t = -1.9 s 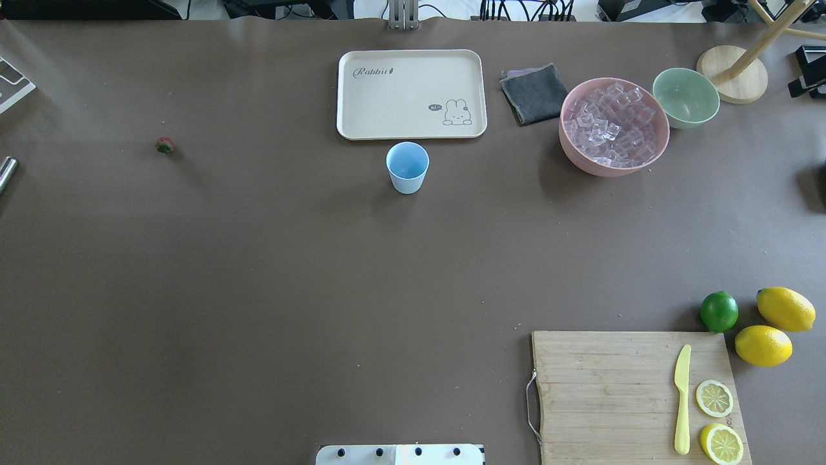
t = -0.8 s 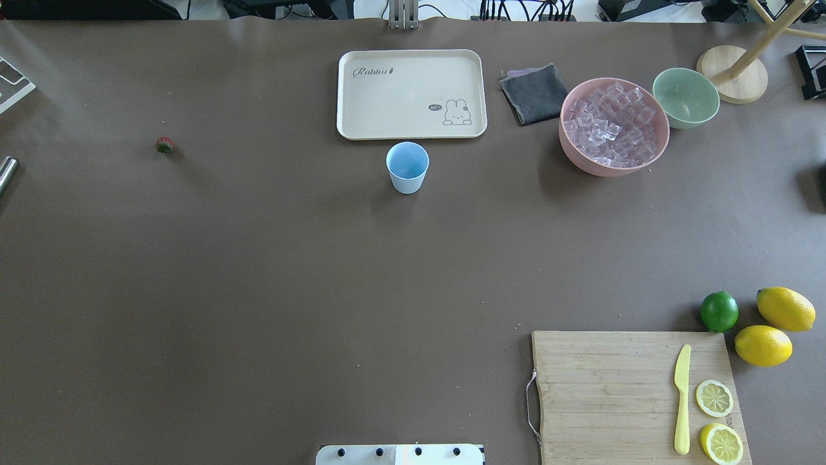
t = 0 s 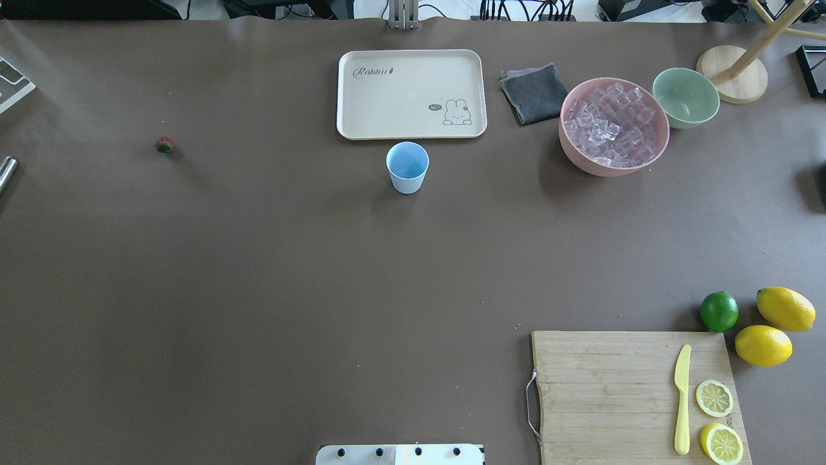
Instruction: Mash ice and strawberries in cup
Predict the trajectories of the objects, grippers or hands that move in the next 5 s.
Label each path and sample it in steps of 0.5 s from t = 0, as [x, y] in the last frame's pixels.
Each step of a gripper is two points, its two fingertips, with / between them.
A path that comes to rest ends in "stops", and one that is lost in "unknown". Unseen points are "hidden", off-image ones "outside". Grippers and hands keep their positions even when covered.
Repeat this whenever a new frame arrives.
robot's right gripper: outside outside [783, 78]/outside [682, 77]/[735, 68] [625, 97]/[674, 90] [595, 105]/[642, 99] [578, 111]/[624, 102] [576, 114]/[620, 102] [581, 120]/[624, 107] [586, 126]/[629, 113] [584, 131]/[627, 119]

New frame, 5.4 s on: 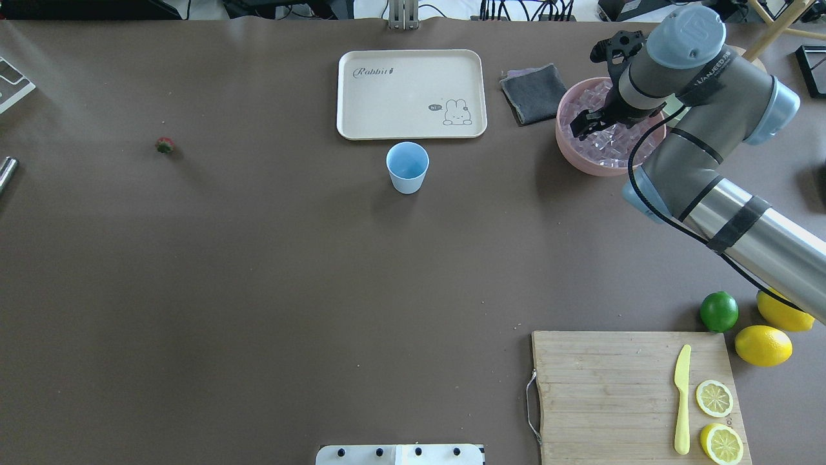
clear ice cube: [608, 132] [608, 133] [609, 133] [618, 118] [613, 91] [556, 74] [503, 78] hidden hidden hidden hidden
robot's right gripper: [581, 136]/[625, 124] [584, 138]/[621, 128] [596, 135]/[611, 131] [602, 119]/[617, 115] [594, 87]/[610, 84] [540, 68]/[557, 66] [472, 85]/[489, 84] [415, 133]/[433, 132] [404, 149]/[421, 147] [399, 145]/[416, 143] [393, 145]/[422, 140]

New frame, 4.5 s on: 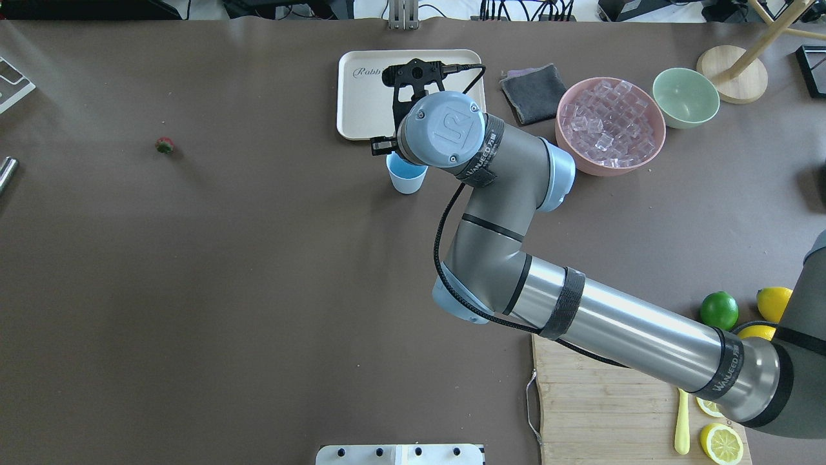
clear ice cube: [601, 142] [601, 142] [601, 142] [601, 142] [601, 142] [601, 142] [601, 142] [601, 142] [603, 143] [606, 144] [608, 123]
robot's right gripper: [399, 145]/[416, 142] [391, 146]/[425, 139] [395, 129]/[444, 121] [472, 112]/[521, 109] [565, 109]/[615, 113] [596, 116]/[644, 128] [594, 124]/[638, 137] [591, 136]/[629, 146] [593, 139]/[622, 146] [600, 142]/[612, 145] [604, 122]/[617, 126]

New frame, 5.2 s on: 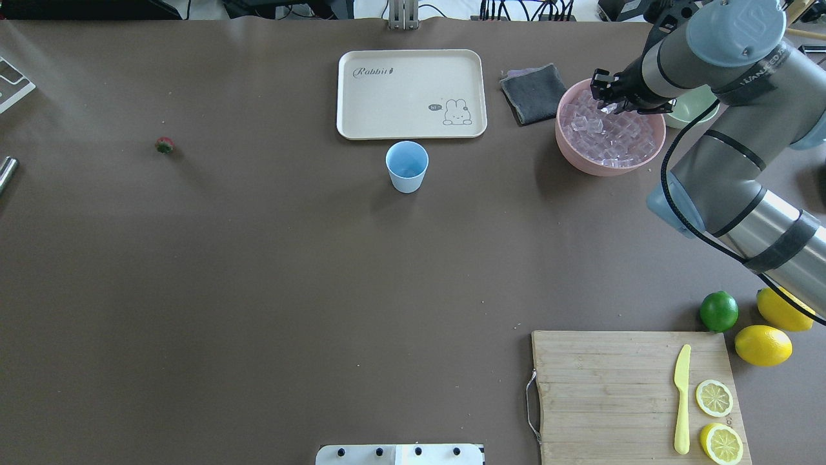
robot's right gripper: [601, 104]/[614, 109] [543, 87]/[557, 91] [468, 110]/[482, 112] [418, 127]/[432, 128] [398, 135]/[412, 136] [396, 145]/[410, 145] [387, 147]/[426, 148] [421, 124]/[470, 128] [509, 98]/[558, 106] [585, 89]/[634, 101] [595, 108]/[636, 120]

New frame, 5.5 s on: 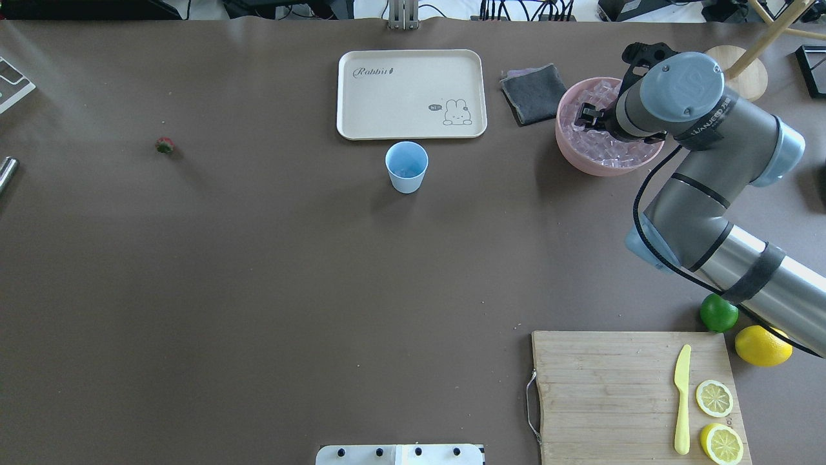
robot's right gripper: [586, 126]/[623, 136] [580, 123]/[611, 130] [581, 121]/[611, 128] [593, 123]/[597, 124] [601, 109]/[601, 109] [594, 107]/[611, 111] [585, 110]/[631, 122] [587, 118]/[632, 128] [596, 119]/[615, 124] [598, 112]/[613, 116] [589, 89]/[604, 93]

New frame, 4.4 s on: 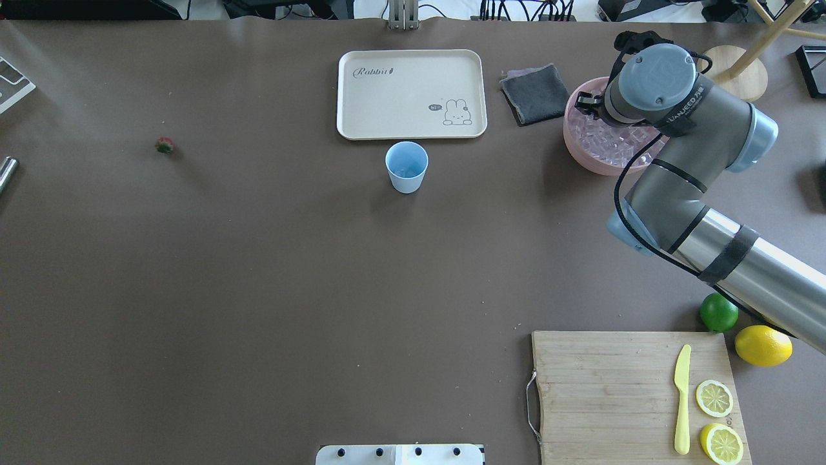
robot's left gripper: outside outside outside/[18, 6] outside/[49, 19] [9, 18]/[60, 25] [10, 19]/[60, 26] [9, 22]/[59, 30] [5, 28]/[54, 38] [7, 30]/[55, 39] [9, 33]/[57, 42] [24, 42]/[71, 49]
robot's right gripper: [597, 114]/[613, 118] [593, 93]/[608, 97] [551, 84]/[567, 89] [480, 105]/[496, 108] [439, 133]/[455, 134] [415, 136]/[432, 137] [402, 153]/[419, 153] [403, 159]/[419, 159] [405, 156]/[421, 156] [398, 155]/[426, 154] [385, 144]/[435, 141]

